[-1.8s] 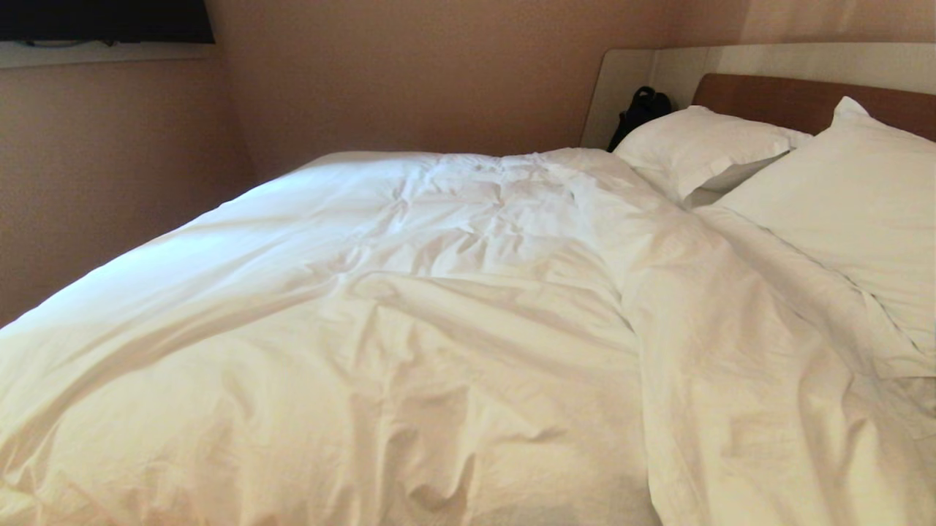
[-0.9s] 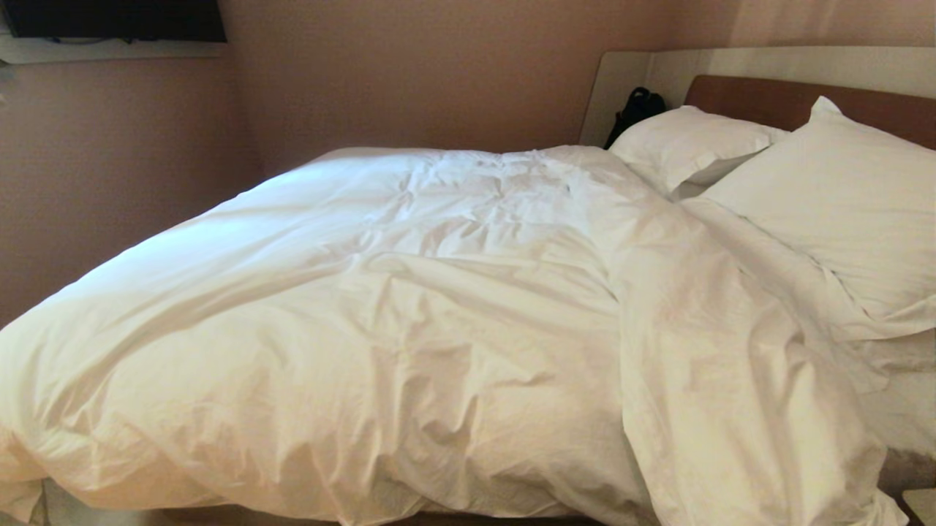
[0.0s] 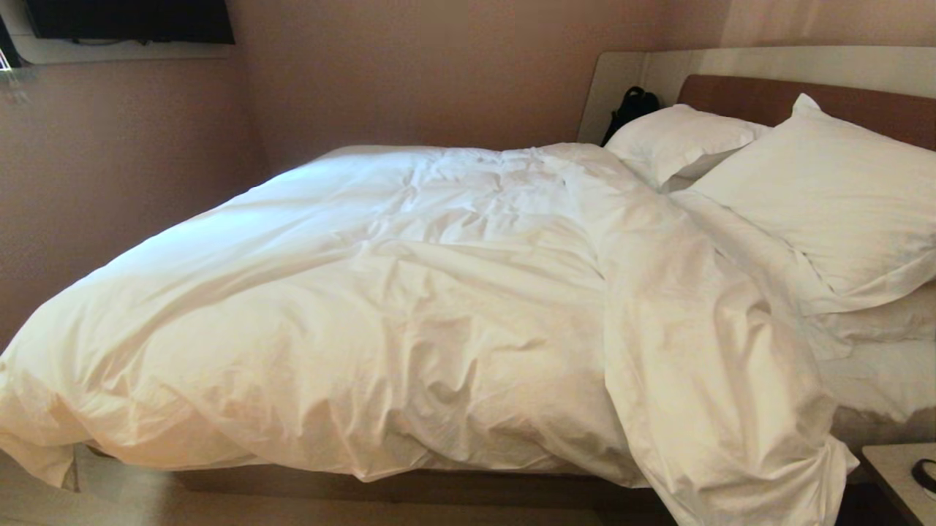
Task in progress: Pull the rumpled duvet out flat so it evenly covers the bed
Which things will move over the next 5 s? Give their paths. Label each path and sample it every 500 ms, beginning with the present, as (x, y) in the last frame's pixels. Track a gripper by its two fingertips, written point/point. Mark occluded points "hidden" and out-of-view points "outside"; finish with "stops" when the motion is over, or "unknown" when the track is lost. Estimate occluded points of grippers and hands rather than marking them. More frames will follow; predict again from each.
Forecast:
robot's right gripper: outside outside outside (825, 513)/(916, 523) (796, 474)/(884, 517) (766, 489)/outside (746, 503)/outside (740, 480)/(799, 520) (750, 494)/(777, 512) (768, 510)/(768, 510) outside

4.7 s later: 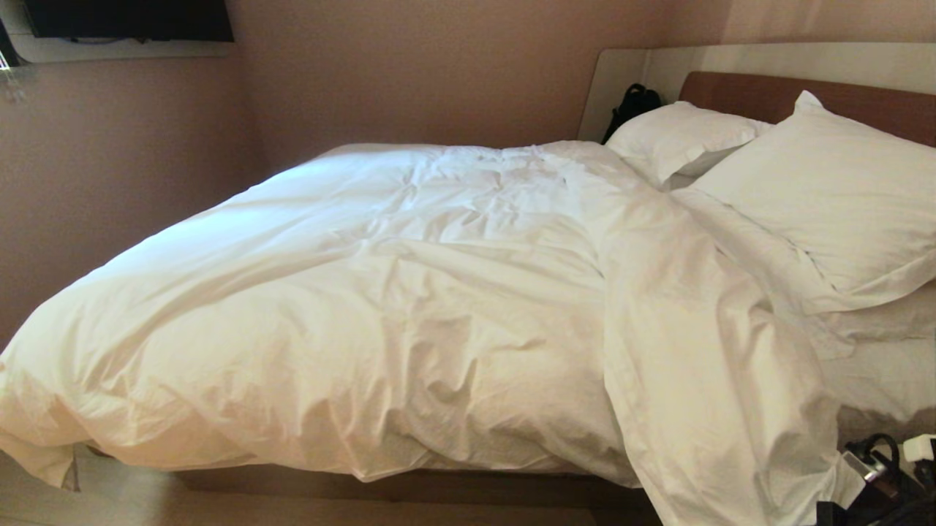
robot's right gripper: outside outside outside (801, 479)/(801, 479) (877, 492)/(877, 492) (869, 510)/outside (856, 506)/outside (888, 483)/outside (858, 515)/(921, 523) (850, 492)/(913, 499) (841, 439)/(896, 463)

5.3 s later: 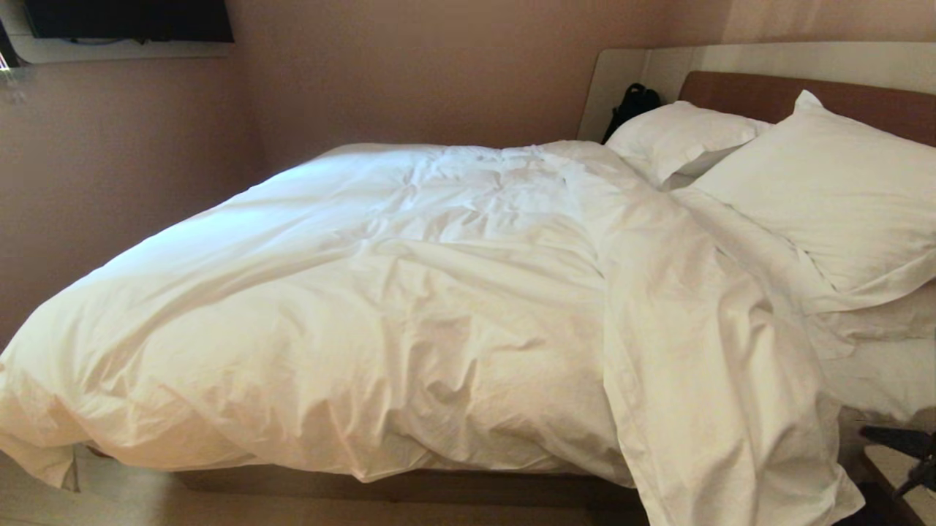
robot's right gripper: (861, 430)/(916, 470) (895, 479)/outside outside (856, 521)/(924, 517) (835, 518)/(896, 503) (819, 501)/(877, 480) (823, 492)/(863, 478) (836, 486)/(836, 486) (837, 483)/(837, 483) (822, 509)/(822, 509) (835, 501)/(853, 494)

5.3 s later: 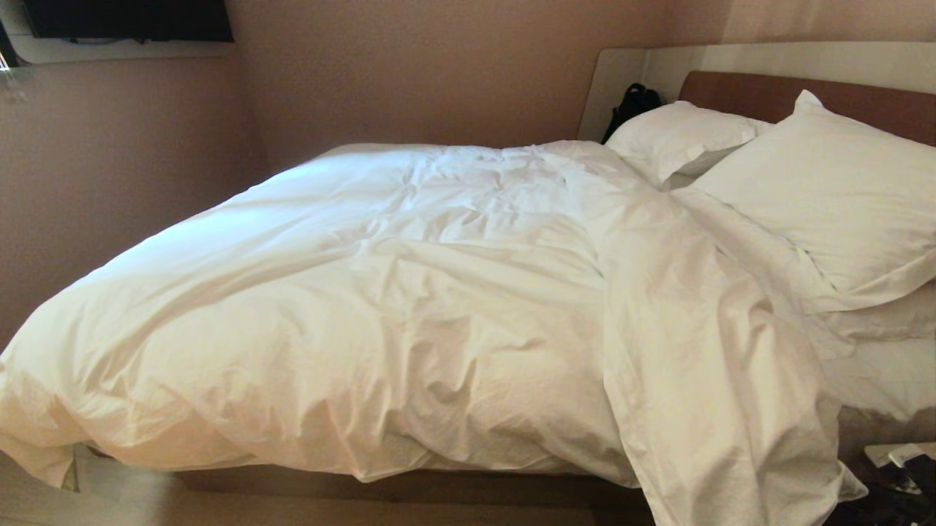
robot's right gripper: (829, 498)/(865, 485) (813, 497)/(862, 477) (805, 490)/(858, 467) (806, 484)/(854, 464) (825, 475)/(826, 475) (824, 477)/(825, 476) (823, 485)/(824, 484) (826, 495)/(827, 495) (832, 503)/(832, 503) (830, 525)/(831, 525) outside

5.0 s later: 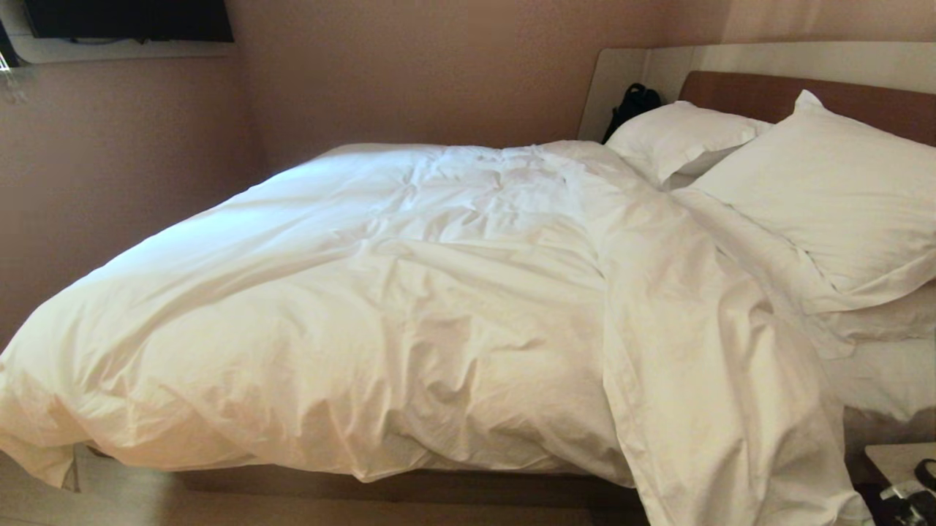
robot's right gripper: outside outside outside outside outside outside (854, 508)/(922, 495) (834, 459)/(904, 441) (841, 438)/(856, 436) (829, 430)/(829, 430) (796, 460)/(796, 460)

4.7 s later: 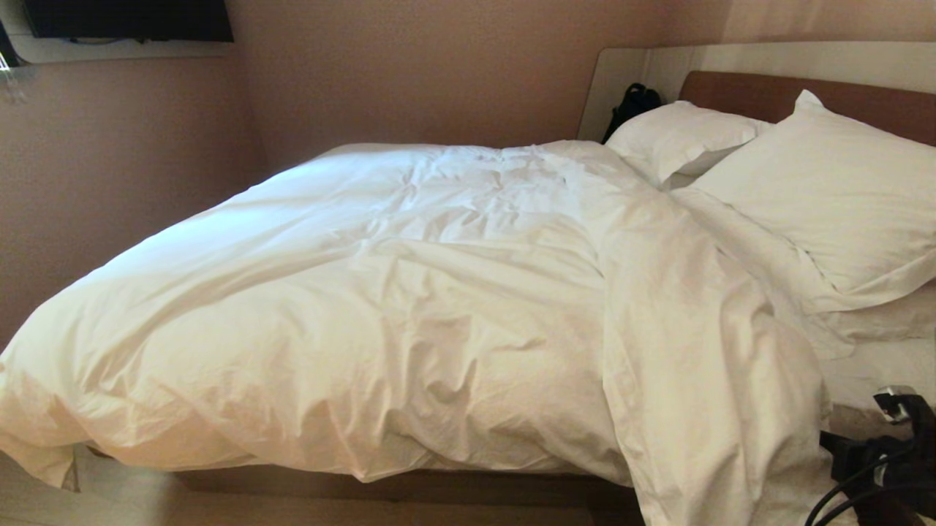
robot's right gripper: (809, 429)/(809, 429) (799, 498)/(799, 498) outside outside (854, 511)/(854, 511) (804, 358)/(804, 358) (728, 262)/(728, 262) (722, 249)/(722, 249) (734, 178)/(735, 178) (752, 98)/(752, 98) (803, 9)/(804, 9)

